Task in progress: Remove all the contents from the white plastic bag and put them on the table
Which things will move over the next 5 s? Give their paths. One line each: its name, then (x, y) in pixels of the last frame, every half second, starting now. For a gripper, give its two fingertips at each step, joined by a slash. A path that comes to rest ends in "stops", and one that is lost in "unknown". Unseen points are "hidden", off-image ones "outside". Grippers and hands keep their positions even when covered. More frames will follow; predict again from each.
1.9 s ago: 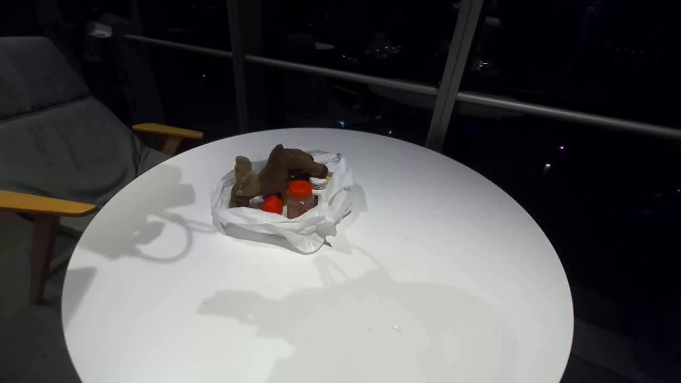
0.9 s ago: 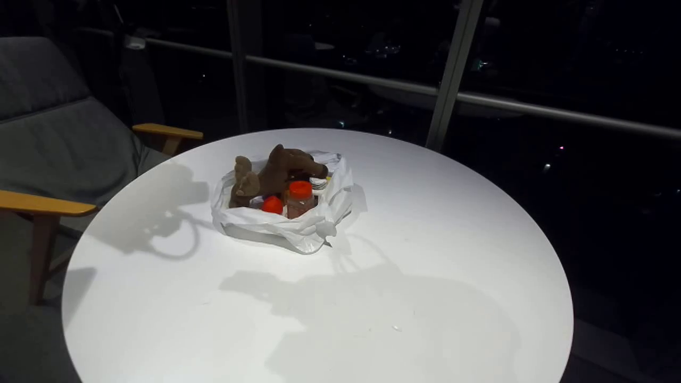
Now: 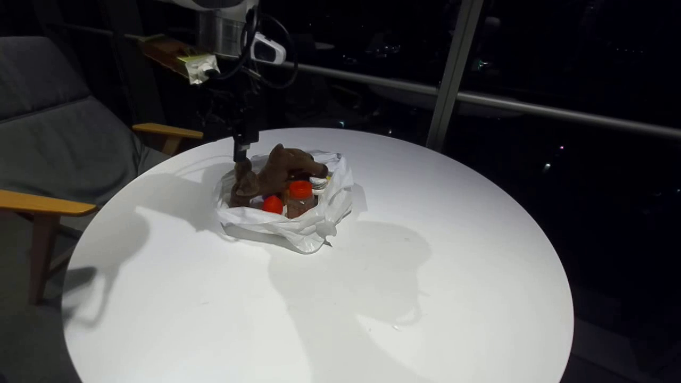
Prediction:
brown plush moose: (277, 177) (277, 177) (277, 178) (280, 167) (302, 136) (326, 161) (345, 232) (351, 260) (355, 277) stops
gripper: (240, 161)/(213, 143) (280, 164)/(256, 148) (291, 167)/(276, 154) (287, 157)/(284, 153) (314, 107)/(311, 105) (347, 112)/(343, 110) (363, 202)/(359, 200) (384, 230)/(370, 224) (386, 148)/(353, 141) (325, 140)/(292, 125) (299, 173)/(261, 155)

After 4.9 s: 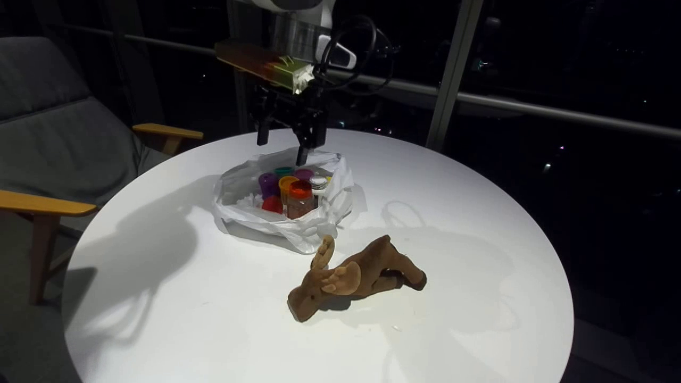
spice jar with red lid: (300, 201) (300, 201) (300, 201) (300, 201) (299, 201) (304, 193) (329, 184) (367, 180) (385, 188) (394, 202) (402, 216)
gripper: (300, 165)/(264, 147) (303, 188)/(265, 169) (312, 194)/(273, 177) (312, 198)/(275, 181) (312, 199)/(287, 188) (313, 193)/(295, 185) (343, 152)/(325, 144) (384, 158)/(367, 149) (397, 194)/(383, 184) (408, 209)/(395, 198) (421, 190)/(399, 169)

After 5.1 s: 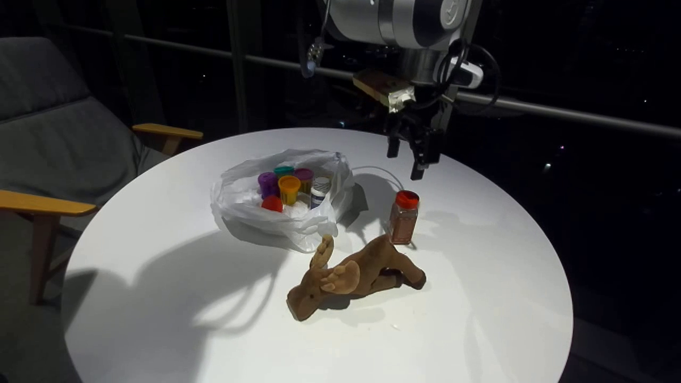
gripper: (416, 180)/(393, 160) (335, 143)/(310, 127) (311, 154)/(291, 139) (308, 167)/(294, 151) (313, 182)/(304, 163) (314, 195)/(306, 176) (314, 200)/(309, 184) (314, 195)/(313, 191) (312, 196)/(311, 191) (316, 198)/(310, 182) (325, 197)/(317, 178)

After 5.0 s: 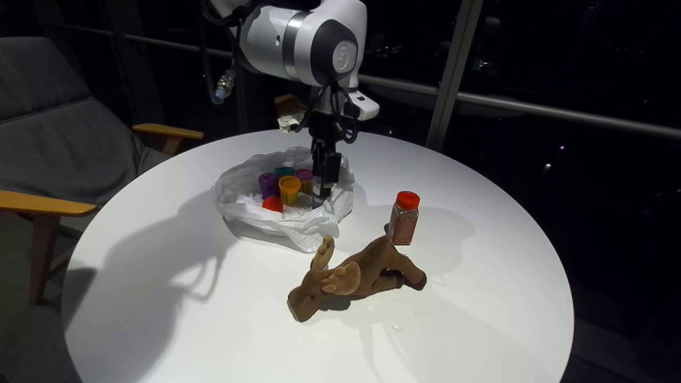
white pill bottle: (320, 194) (320, 193) (322, 180) (345, 127) (360, 138) (357, 184) (364, 197) (369, 208) stops
gripper: (325, 197)/(317, 178) (321, 193)/(317, 184) (319, 179)/(314, 170) (349, 113)/(342, 106) (360, 133)/(352, 126) (355, 183)/(348, 176) (365, 199)/(359, 190) (372, 200)/(365, 188) (367, 158)/(353, 140) (300, 128)/(280, 112) (277, 178)/(247, 163)

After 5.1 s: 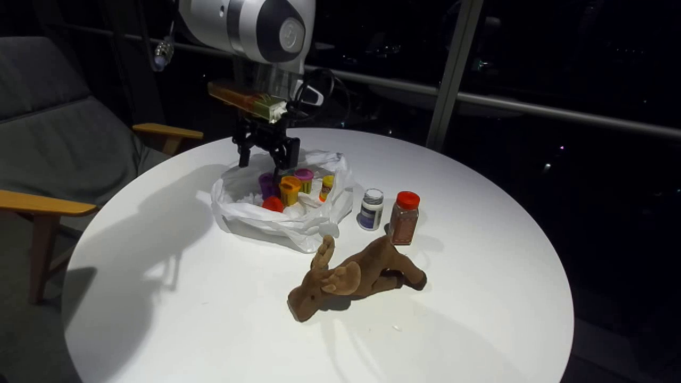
purple plastic container: (269, 186) (269, 186) (269, 186) (269, 186) (269, 186) (269, 186) (270, 184) (270, 183) (254, 154) (193, 159) (150, 200)
gripper: (276, 184)/(245, 168) (275, 188)/(247, 171) (271, 186)/(251, 167) (263, 187)/(249, 168) (263, 192)/(252, 173) (269, 189)/(259, 170) (269, 190)/(263, 179) (270, 185)/(265, 175) (257, 149)/(251, 139) (186, 160)/(179, 149) (146, 206)/(138, 194)

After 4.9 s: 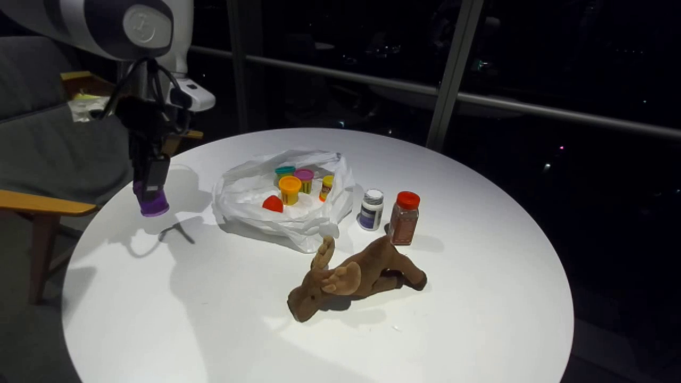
purple plastic container: (151, 197) (144, 220) stops
yellow Play-Doh tub with orange lid: (289, 190) (289, 190) (289, 190) (289, 190) (289, 190) (289, 190) (289, 191) (290, 190) (293, 185) (272, 167) (211, 185)
gripper: (148, 200)/(141, 188) (143, 224)/(133, 212) (184, 182)/(164, 161) (248, 174)/(222, 155) (280, 186)/(248, 170) (291, 185)/(259, 171) (303, 193)/(271, 181) (306, 195)/(282, 186) (304, 187)/(286, 181) (287, 167)/(268, 164) (218, 190)/(199, 186)

